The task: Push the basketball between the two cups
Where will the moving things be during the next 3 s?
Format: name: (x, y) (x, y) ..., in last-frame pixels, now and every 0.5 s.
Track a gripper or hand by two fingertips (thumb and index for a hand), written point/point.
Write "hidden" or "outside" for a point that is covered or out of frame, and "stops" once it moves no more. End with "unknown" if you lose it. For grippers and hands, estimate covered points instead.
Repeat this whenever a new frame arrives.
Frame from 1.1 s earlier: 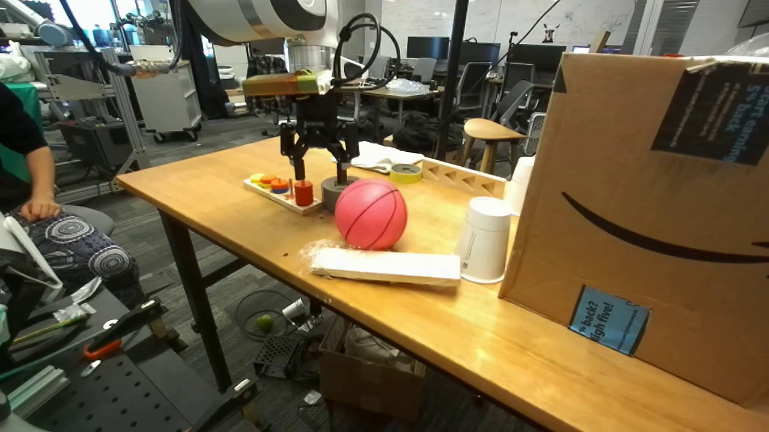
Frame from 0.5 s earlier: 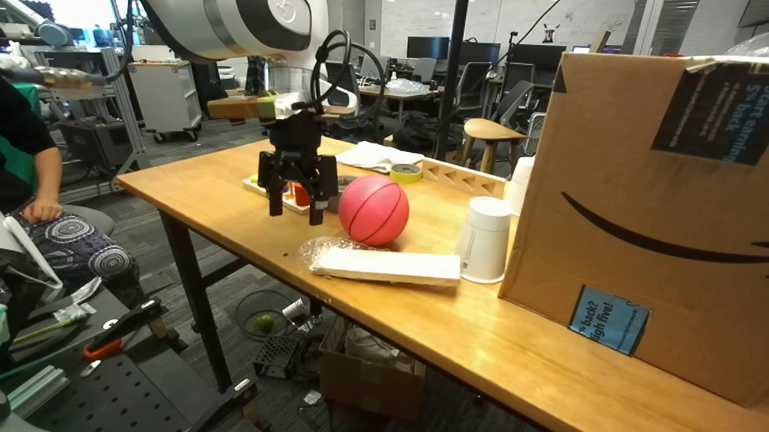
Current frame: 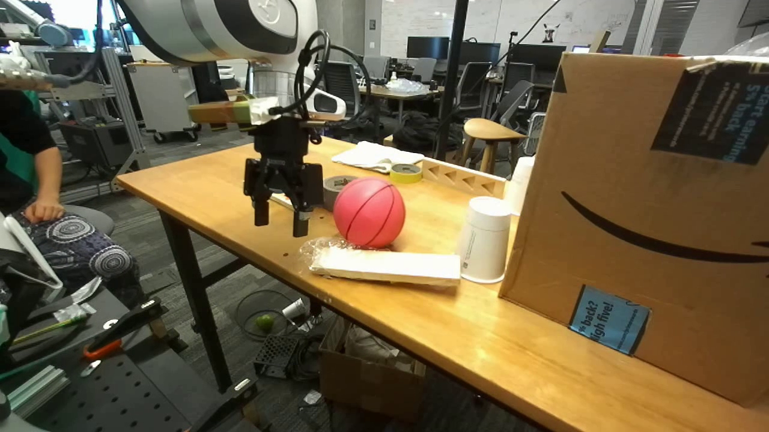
pink basketball: (369, 212) (370, 212) (375, 212) (392, 210) (441, 200) (465, 204) (483, 206)
human hand: (24, 214)/(32, 222) (29, 214)/(36, 222) (34, 214)/(45, 222) (38, 210)/(52, 217) (33, 210)/(49, 218) (29, 210)/(45, 218) (26, 210)/(42, 217)
gripper: (300, 236)/(263, 227) (305, 229)/(268, 221) (325, 221)/(288, 214) (361, 210)/(323, 205) (436, 128)/(395, 136) (411, 158)/(372, 162) (376, 179)/(337, 179)

